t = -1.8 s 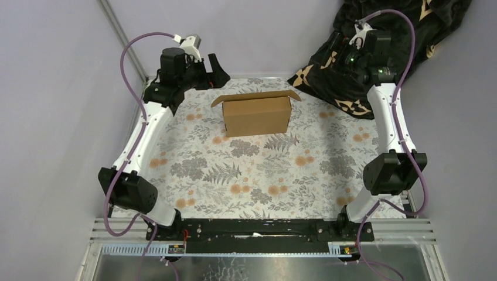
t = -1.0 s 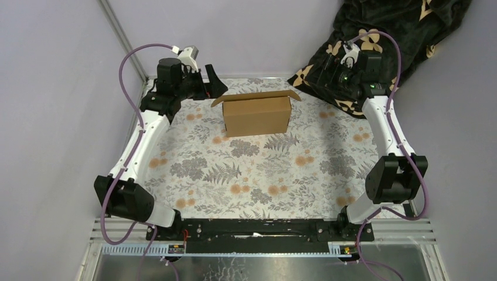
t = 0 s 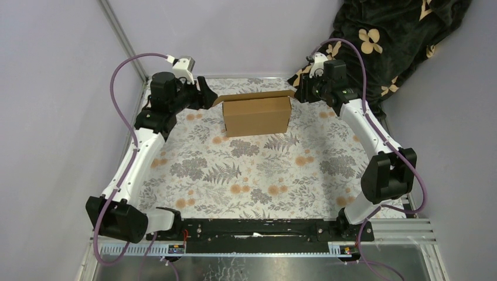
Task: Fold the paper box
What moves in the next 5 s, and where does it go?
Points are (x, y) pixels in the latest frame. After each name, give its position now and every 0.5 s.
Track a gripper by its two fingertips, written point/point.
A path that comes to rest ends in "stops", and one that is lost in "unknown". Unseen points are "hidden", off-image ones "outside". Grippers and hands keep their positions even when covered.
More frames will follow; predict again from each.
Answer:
robot's left gripper: (203, 93)/(217, 94) (204, 94)/(217, 96) (206, 96)/(218, 99) (211, 98)/(219, 100) (213, 98)/(219, 99) (215, 96)/(218, 97) (216, 97)/(218, 98) stops
robot's right gripper: (295, 95)/(303, 93) (295, 94)/(301, 92) (292, 94)/(299, 92) (292, 95)/(298, 93) (291, 94)/(297, 92) (291, 94)/(296, 93) (292, 94)/(296, 92) (292, 92)/(295, 91) stops

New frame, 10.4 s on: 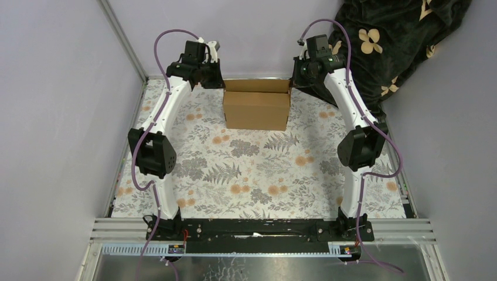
robot's left gripper: (224, 86)/(224, 86) (224, 87)/(224, 87) (224, 89)/(224, 89) (225, 92)/(225, 92) (225, 93)/(225, 93) (225, 94)/(225, 94) (225, 96)/(225, 96) (225, 97)/(225, 97) stops
robot's right gripper: (289, 86)/(289, 86) (289, 85)/(289, 85) (289, 85)/(289, 85) (289, 86)/(289, 86) (290, 88)/(290, 88) (290, 90)/(290, 90) (290, 92)/(290, 92) (290, 94)/(290, 94) (290, 96)/(290, 96) (286, 102)/(291, 102) (282, 108)/(292, 106)

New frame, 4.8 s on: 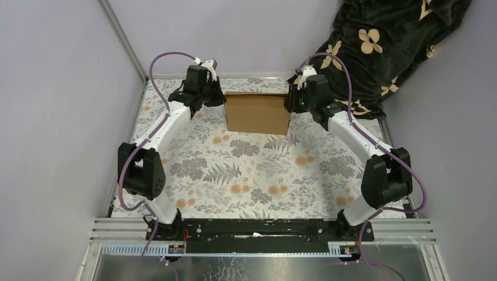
brown cardboard box: (258, 113) (258, 115) (259, 116) (260, 118) (262, 119) (264, 119) (265, 120) (266, 130) stops
robot's left gripper: (226, 100)/(226, 100) (227, 100)/(227, 100) (227, 100)/(227, 100) (229, 101)/(229, 101) (231, 102)/(231, 102) (231, 103)/(231, 103) (233, 106)/(233, 106) stops
robot's right gripper: (284, 106)/(292, 105) (282, 109)/(292, 108) (281, 111)/(293, 110) (284, 111)/(295, 112) (285, 107)/(299, 109) (293, 98)/(303, 99) (296, 98)/(301, 99) (300, 120)/(301, 120) (302, 123)/(304, 123) (303, 110)/(310, 111) (301, 119)/(302, 119)

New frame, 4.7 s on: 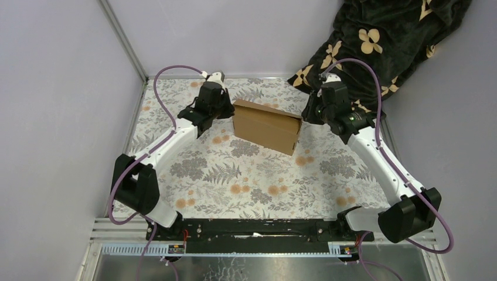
brown cardboard box: (267, 127) (268, 130) (268, 129) (268, 128) (268, 127) (269, 127) (269, 133) (270, 136) (273, 135) stops
robot's left gripper: (233, 109)/(233, 109) (234, 109)/(234, 109) (233, 109)/(237, 109) (232, 110)/(239, 110) (233, 111)/(241, 110) (233, 110)/(243, 109) (238, 111)/(239, 111) (238, 111)/(241, 111) (238, 108)/(246, 108) (236, 117)/(240, 117) (266, 141)/(267, 141)
robot's right gripper: (303, 113)/(308, 114) (302, 136)/(302, 136) (306, 124)/(310, 124) (308, 121)/(312, 121) (304, 106)/(311, 107) (291, 102)/(298, 102) (286, 119)/(288, 119) (291, 113)/(298, 113) (291, 113)/(297, 113) (289, 116)/(295, 116) (290, 123)/(297, 123)

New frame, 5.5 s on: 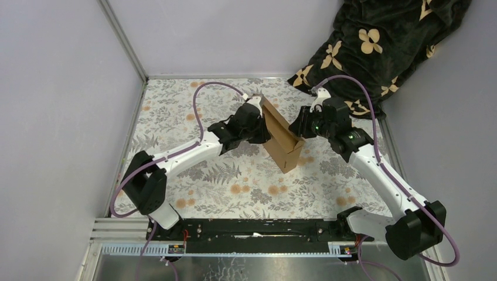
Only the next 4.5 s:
brown cardboard box: (280, 135) (283, 131) (284, 130) (285, 130) (286, 130) stops
robot's left gripper: (269, 137)/(270, 137) (272, 133)/(272, 133) (272, 132)/(273, 132) (272, 132)/(273, 132) (274, 133)/(275, 133) (275, 133)/(275, 133) (274, 133)/(275, 133) (276, 134)/(277, 134) stops
robot's right gripper: (289, 127)/(294, 127) (289, 129)/(293, 129) (290, 129)/(296, 129) (304, 130)/(310, 130) (305, 140)/(309, 141) (297, 145)/(300, 146) stops

